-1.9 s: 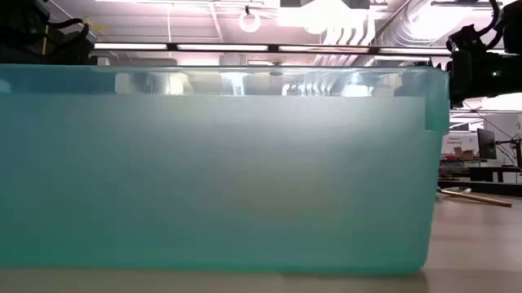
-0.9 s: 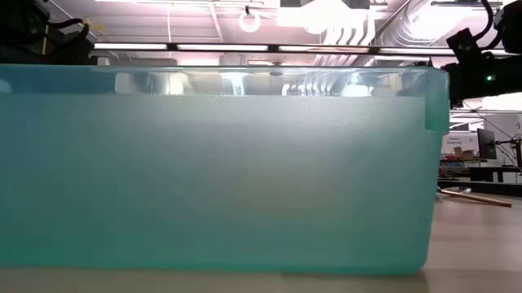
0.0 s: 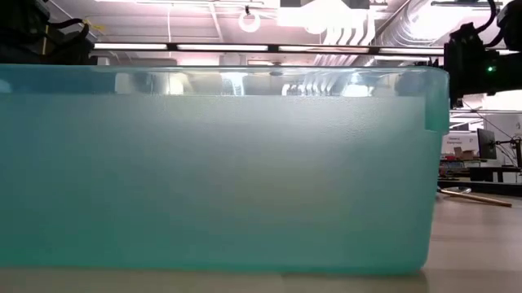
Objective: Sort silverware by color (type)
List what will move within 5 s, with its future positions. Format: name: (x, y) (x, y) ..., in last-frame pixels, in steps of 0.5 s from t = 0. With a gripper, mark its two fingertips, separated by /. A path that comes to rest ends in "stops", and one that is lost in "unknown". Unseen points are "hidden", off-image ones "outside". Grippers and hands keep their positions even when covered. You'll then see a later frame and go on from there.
robot's right gripper: (394, 85)/(394, 85) (392, 74)/(392, 74) (375, 102)/(376, 103) (380, 133)/(388, 136) (378, 155)/(386, 156) (384, 129)/(385, 131) (430, 168)/(422, 164) (425, 173)/(415, 171) (429, 182)/(416, 180) (424, 204)/(416, 201) (420, 198)/(418, 197)

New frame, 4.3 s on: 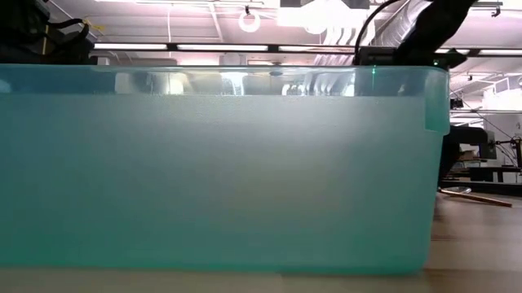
silver spoon: (426, 193) hidden hidden (396, 107) hidden hidden hidden hidden hidden hidden hidden
robot's right gripper: (425, 201)/(413, 197) (420, 202)/(418, 201) (407, 168)/(406, 168) (351, 78)/(351, 81) (281, 79)/(282, 82) (251, 131)/(252, 132) (249, 167)/(250, 167) (250, 175)/(251, 175) (253, 153)/(253, 153) (255, 131)/(255, 131) (272, 81)/(272, 81)

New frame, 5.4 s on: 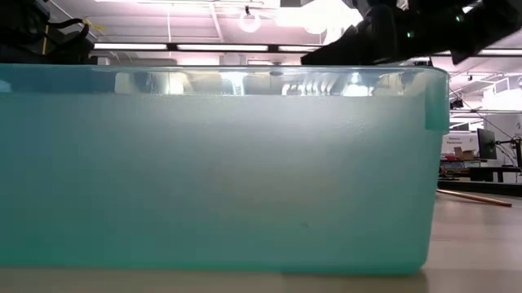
robot's left gripper: (123, 84)/(123, 84) (126, 80)/(126, 80) (144, 75)/(144, 75) (153, 102)/(153, 102) (137, 132)/(136, 131) (108, 127)/(97, 122) (123, 140)/(112, 141) (139, 171)/(128, 174) (135, 175)/(124, 178) (134, 166)/(123, 167) (118, 176)/(106, 178)
robot's right gripper: (301, 62)/(301, 62) (296, 62)/(296, 62) (294, 67)/(294, 67) (297, 79)/(297, 79) (297, 79)/(297, 79) (298, 82)/(298, 82) (298, 82)/(298, 82) (298, 84)/(298, 84) stops

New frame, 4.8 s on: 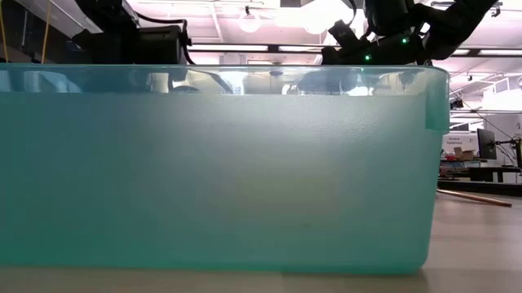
robot's left gripper: (118, 169)/(105, 170) (109, 183)/(103, 184) (139, 148)/(138, 149) (212, 83)/(212, 83) (254, 108)/(254, 108) (262, 140)/(262, 140) (260, 143)/(261, 143) (259, 147)/(260, 147) (261, 134)/(261, 134) (240, 108)/(240, 108) (180, 92)/(180, 92)

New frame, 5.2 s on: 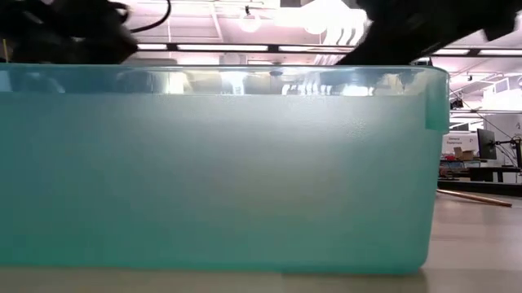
translucent teal plastic bin: (209, 168) (209, 168) (209, 168) (209, 168) (209, 168) (210, 168) (222, 167) (233, 168) (246, 168) (254, 168) (254, 168)
robot's left gripper: (141, 100)/(141, 100) (72, 95)/(72, 95) (102, 146)/(102, 146) (135, 153)/(135, 153) (20, 127)/(20, 127) (84, 129)/(84, 129) (114, 121)/(114, 121) (126, 134)/(126, 134) (146, 140)/(146, 140) (141, 150)/(141, 150) (149, 140)/(149, 140)
robot's right gripper: (324, 80)/(324, 80) (404, 102)/(404, 102) (404, 148)/(404, 148) (422, 127)/(422, 127) (424, 156)/(424, 156) (396, 154)/(396, 154) (379, 160)/(379, 160) (376, 162)/(376, 162) (372, 173)/(372, 173) (370, 179)/(370, 179) (388, 163)/(388, 163)

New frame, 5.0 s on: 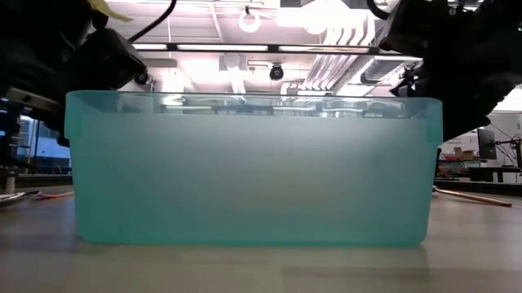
robot's left gripper: (149, 140)/(149, 140) (170, 145)/(170, 145) (188, 141)/(188, 141) (198, 124)/(198, 124) (171, 135)/(173, 135) (173, 145)/(177, 144) (174, 150)/(180, 151) (171, 160)/(178, 163) (167, 162)/(174, 165) (166, 169)/(172, 173) (164, 170)/(166, 171)
robot's right gripper: (388, 163)/(388, 163) (394, 148)/(394, 148) (345, 154)/(345, 154) (321, 129)/(321, 129) (299, 114)/(299, 114) (300, 117)/(300, 117) (302, 122)/(302, 122) stops

